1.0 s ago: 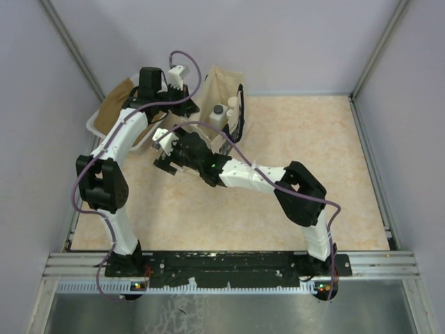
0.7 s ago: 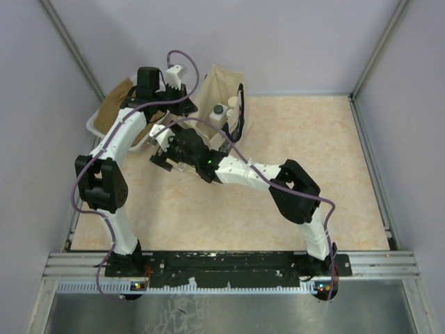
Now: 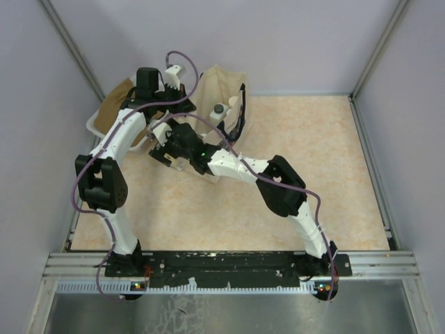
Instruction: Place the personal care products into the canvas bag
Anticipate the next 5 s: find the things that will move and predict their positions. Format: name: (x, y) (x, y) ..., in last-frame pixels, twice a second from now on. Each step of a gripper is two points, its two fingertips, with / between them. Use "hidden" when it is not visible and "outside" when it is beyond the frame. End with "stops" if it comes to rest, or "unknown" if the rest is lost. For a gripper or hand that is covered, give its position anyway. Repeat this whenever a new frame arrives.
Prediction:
clear bottle with dark cap: (177, 161) (175, 159) (189, 177) (217, 170) (222, 111) (220, 122) (219, 131) hidden hidden (216, 134) (216, 134)
robot's left gripper: (195, 108)/(195, 108) (195, 108)/(195, 108) (195, 109)/(195, 109) (193, 110)/(193, 110) (193, 112)/(193, 112) (193, 112)/(193, 112) (195, 112)/(195, 112) (195, 113)/(195, 113) (195, 113)/(195, 113) (189, 107)/(199, 111) (171, 97)/(191, 105)
robot's right gripper: (159, 153)/(171, 132) (164, 148)/(170, 139) (186, 184)/(193, 174) (213, 169)/(223, 160) (225, 85)/(238, 77) (220, 115)/(231, 109) (218, 135)/(227, 129) (213, 140)/(222, 134) (204, 140)/(223, 126) (218, 121)/(242, 107) (257, 132)/(283, 124)

